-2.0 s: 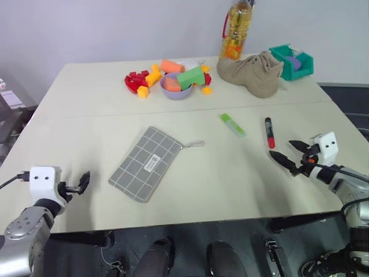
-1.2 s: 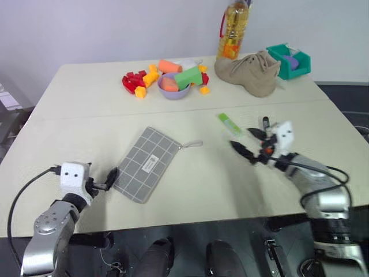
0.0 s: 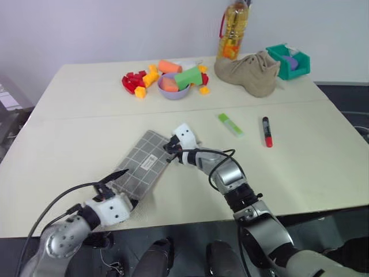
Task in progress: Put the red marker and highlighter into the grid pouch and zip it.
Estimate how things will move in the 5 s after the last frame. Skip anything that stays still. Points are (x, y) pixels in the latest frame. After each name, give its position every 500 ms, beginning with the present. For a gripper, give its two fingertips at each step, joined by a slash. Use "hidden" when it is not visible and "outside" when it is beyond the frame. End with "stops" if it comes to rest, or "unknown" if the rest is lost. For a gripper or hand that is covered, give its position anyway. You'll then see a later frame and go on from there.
gray grid zipper pouch: (141, 166) (142, 160) (165, 139) (180, 142) (185, 139) (187, 134) (186, 130) (185, 129) (189, 125) (193, 128) (202, 140)
green highlighter: (232, 125) (232, 125) (232, 125) (232, 125) (232, 125) (232, 125) (232, 125) (232, 124) (231, 119) (226, 126) (224, 143)
left gripper: (129, 169)/(140, 197) (142, 171)/(138, 175) (152, 151)/(154, 156) (167, 153)/(168, 158) (173, 152)/(174, 157) (176, 146)/(177, 151) (175, 141)/(176, 147) (173, 142)/(174, 147) (173, 141)/(176, 145) (177, 142)/(179, 146) (188, 152)/(188, 156)
right gripper: (163, 147)/(165, 145) (165, 147)/(167, 144) (199, 131)/(214, 120) (198, 138)/(208, 130) (198, 141)/(202, 138) (210, 142)/(220, 133) (228, 135)/(240, 125) (233, 132)/(240, 125) (234, 130)/(243, 122) (231, 137)/(238, 128) (229, 151)/(233, 141)

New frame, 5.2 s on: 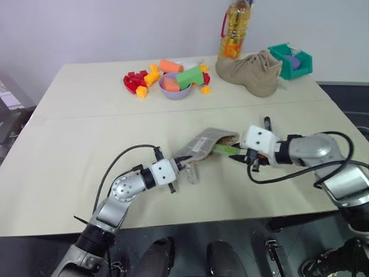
gray grid zipper pouch: (205, 145) (205, 142) (202, 131) (199, 129) (200, 128) (201, 129) (209, 136) (212, 133) (206, 117) (204, 122) (202, 131)
green highlighter: (224, 149) (212, 142) (206, 128) hidden hidden hidden hidden (214, 137) hidden hidden hidden
black marker with red cap: (268, 132) (269, 132) (270, 132) (256, 126) (238, 131) (223, 138) (217, 140) (212, 134) (208, 116) (206, 117) hidden
left gripper: (193, 156)/(191, 160) (193, 153)/(191, 157) (188, 142)/(188, 146) (183, 140)/(184, 144) (182, 139)/(184, 144) (183, 140)/(185, 145) (192, 146)/(192, 151) (195, 144)/(195, 149) (188, 132)/(191, 135) (186, 132)/(190, 135) (180, 136)/(185, 142)
right gripper: (228, 156)/(231, 145) (230, 157)/(238, 134) (260, 138)/(273, 128) (261, 135)/(266, 130) (245, 139)/(249, 133) (231, 145)/(233, 137) (224, 148)/(225, 136) (212, 150)/(215, 135) (189, 148)/(199, 135) (215, 127)/(218, 124) (246, 115)/(249, 112)

